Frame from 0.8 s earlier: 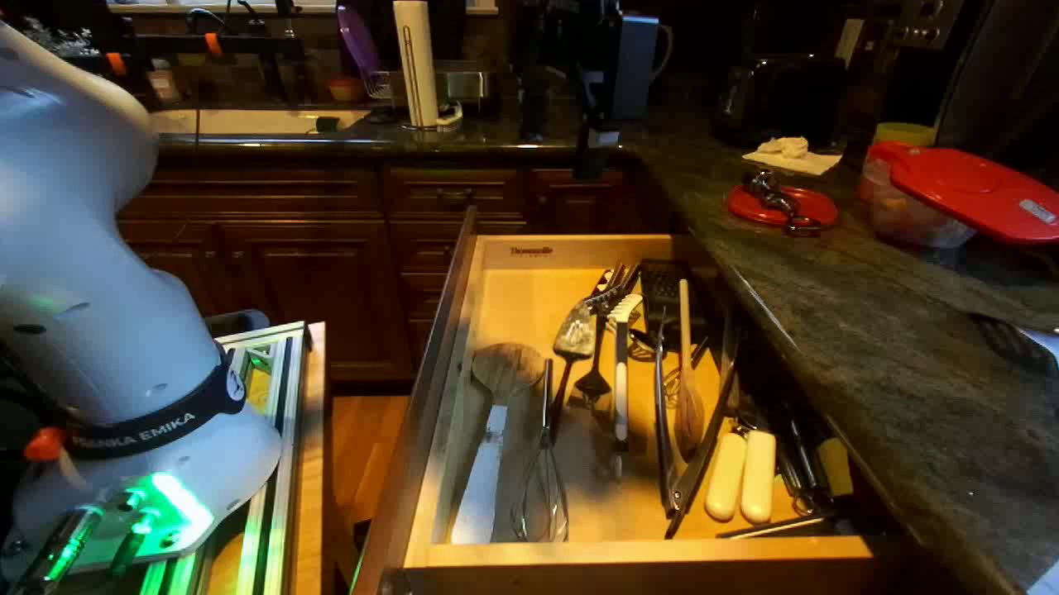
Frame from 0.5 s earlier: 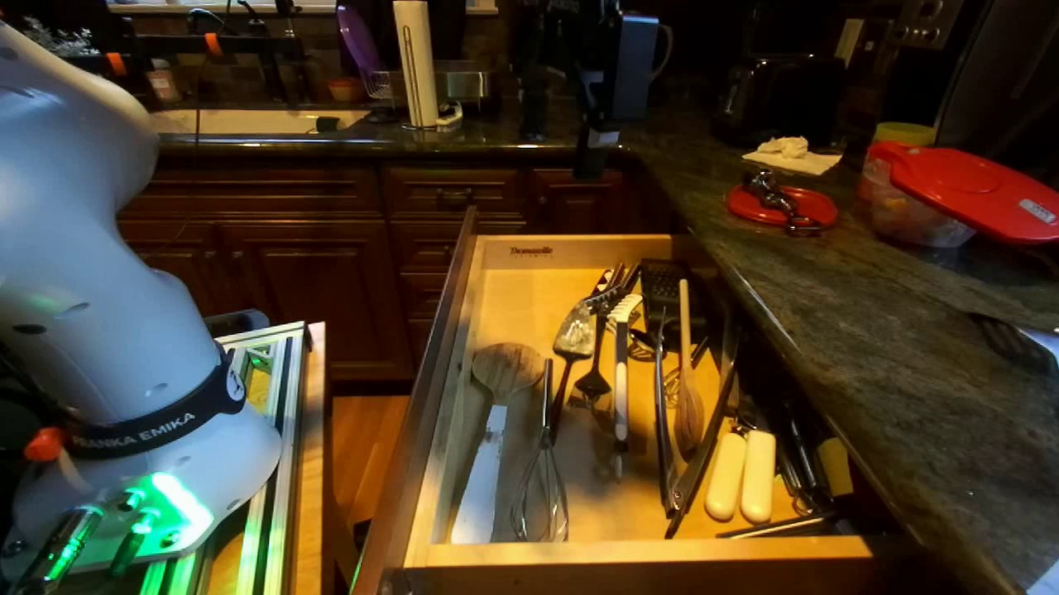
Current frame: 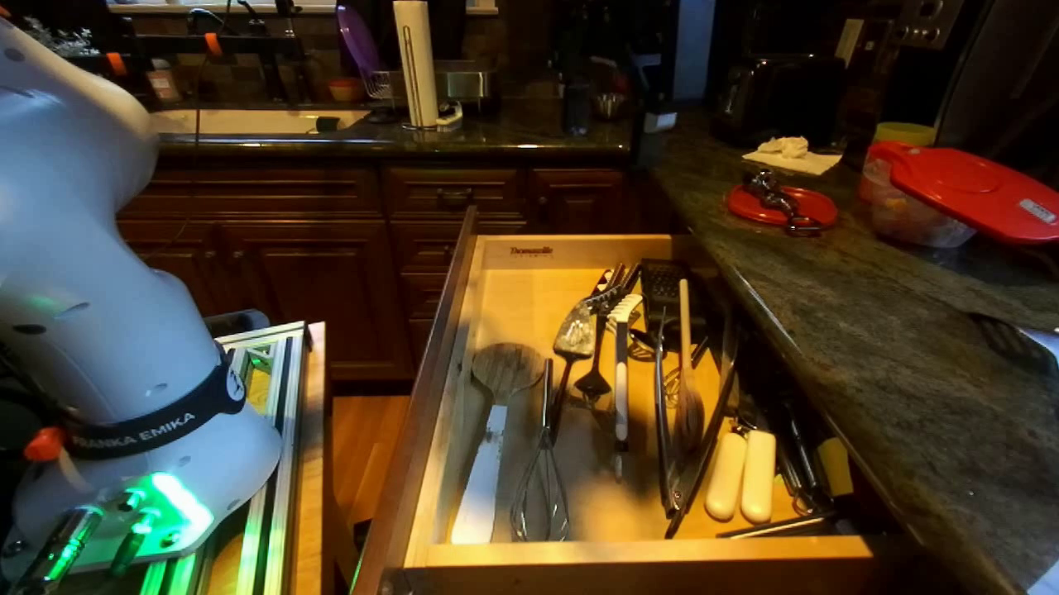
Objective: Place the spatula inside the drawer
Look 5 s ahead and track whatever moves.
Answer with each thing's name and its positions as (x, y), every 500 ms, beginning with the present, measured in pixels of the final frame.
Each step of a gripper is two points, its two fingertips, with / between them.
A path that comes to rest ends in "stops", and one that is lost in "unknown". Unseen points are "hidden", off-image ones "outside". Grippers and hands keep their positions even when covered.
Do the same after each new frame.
metal slotted spatula: (1033, 350) (1033, 350) (1033, 350) (1033, 350) (1033, 350) (1033, 350) (1033, 350) (1033, 350) (1033, 350) (1030, 350) (926, 357)
gripper: (645, 166)/(580, 137) (826, 174)/(709, 162) (1049, 218)/(874, 203) outside/(977, 251) outside/(996, 278) outside/(1005, 285) outside/(1003, 348) outside/(1024, 376) outside (1037, 367)/(1020, 362) (871, 301)/(859, 297)

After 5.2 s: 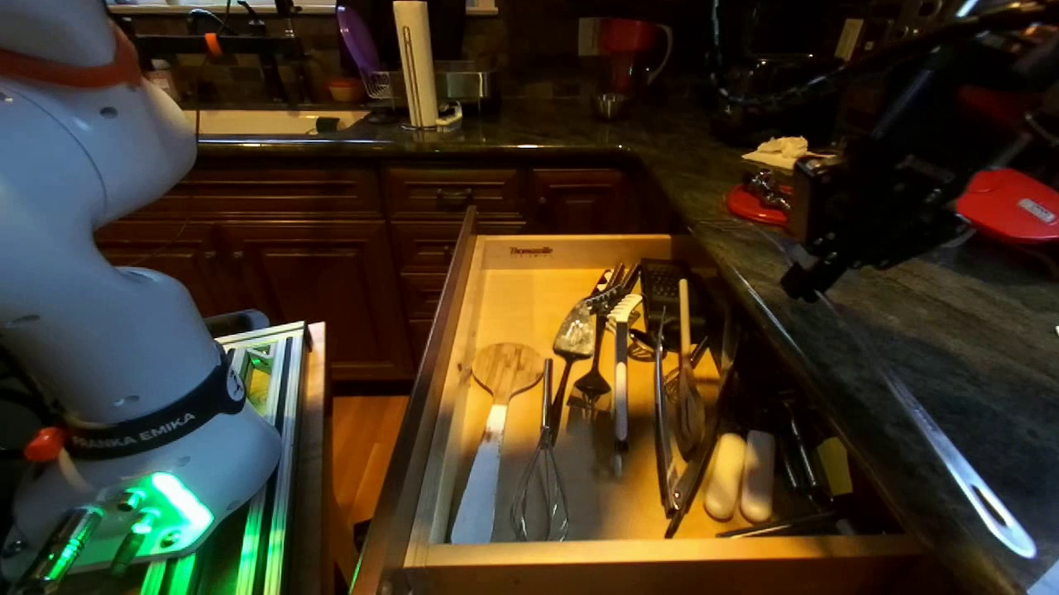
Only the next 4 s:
metal slotted spatula: (874, 360) (780, 345) (766, 337) (686, 356) (647, 368) (636, 380) (639, 388) (643, 402) (646, 418)
gripper: (804, 299)/(793, 296) (731, 302)/(722, 300) (721, 306)/(712, 304) (655, 331)/(647, 329) (622, 345)/(616, 345) (620, 364)/(615, 365) (622, 378)/(618, 380) (634, 379)/(620, 390) (625, 316)/(592, 326)

